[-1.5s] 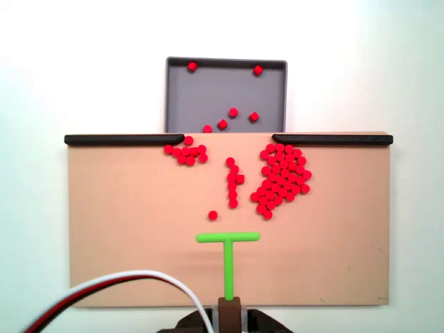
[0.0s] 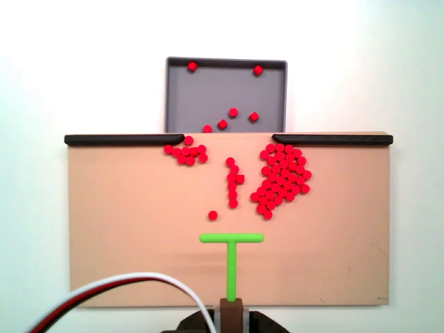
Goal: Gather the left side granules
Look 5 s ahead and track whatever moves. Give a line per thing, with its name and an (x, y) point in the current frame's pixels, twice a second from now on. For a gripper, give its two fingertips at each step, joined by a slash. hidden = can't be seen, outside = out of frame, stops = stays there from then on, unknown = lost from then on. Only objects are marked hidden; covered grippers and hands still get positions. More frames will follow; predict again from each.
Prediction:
green T-shaped pusher: (232, 270) (242, 271) (211, 273) (162, 279) (153, 264) (145, 263) (148, 244) (162, 234) (176, 223) (189, 214) (200, 210)
red granule: (213, 216) (213, 216) (213, 216) (213, 216) (213, 216) (213, 216) (213, 216) (216, 215) (218, 215) (223, 214) (235, 212)
black robot gripper: (217, 307)/(246, 308) (222, 308)/(251, 313) (188, 307)/(216, 314) (133, 304)/(157, 318) (117, 280)/(136, 298) (107, 267)/(115, 291) (111, 239)/(114, 261) (125, 228)/(128, 249) (140, 217)/(142, 238) (153, 207)/(156, 228) (164, 205)/(168, 226)

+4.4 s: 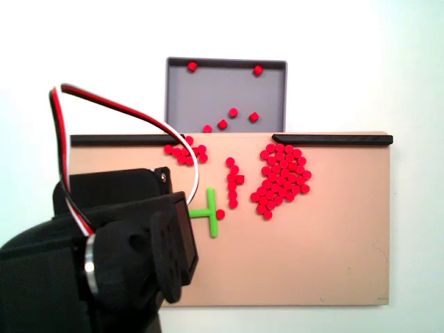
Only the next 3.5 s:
green T-shaped pusher: (187, 214) (198, 211) (188, 213) (146, 221) (167, 266) (211, 277) (224, 276) (227, 276)
red granule: (221, 214) (233, 212) (237, 212) stops
black robot gripper: (151, 207)/(153, 228) (162, 205)/(165, 226) (152, 207)/(155, 228) (107, 222)/(114, 245) (137, 291)/(162, 305) (195, 313)/(223, 316) (208, 313)/(237, 316) (210, 312)/(239, 316)

